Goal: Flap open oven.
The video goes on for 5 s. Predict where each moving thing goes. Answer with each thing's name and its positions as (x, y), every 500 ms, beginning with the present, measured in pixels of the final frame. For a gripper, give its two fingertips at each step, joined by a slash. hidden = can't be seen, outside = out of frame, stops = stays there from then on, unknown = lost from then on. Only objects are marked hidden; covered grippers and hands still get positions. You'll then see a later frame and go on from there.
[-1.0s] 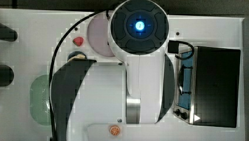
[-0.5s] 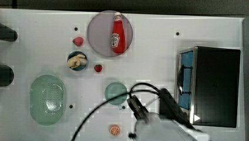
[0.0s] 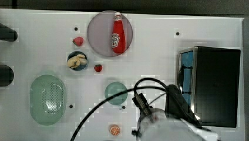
blue oven door with black handle: (186, 80) (186, 80) (186, 80) (186, 80) (186, 80) (186, 80) (185, 80) (172, 79) (166, 78) (164, 78) (164, 78)
gripper: (150, 118)/(143, 105) (154, 105)/(148, 98) (180, 91)/(172, 87) (203, 88)/(196, 86) (195, 87)/(188, 86) (193, 85)/(186, 85) (189, 84)/(183, 84) (177, 79)/(171, 79) (155, 79)/(150, 79) (151, 81)/(146, 81) (145, 79)/(140, 78)

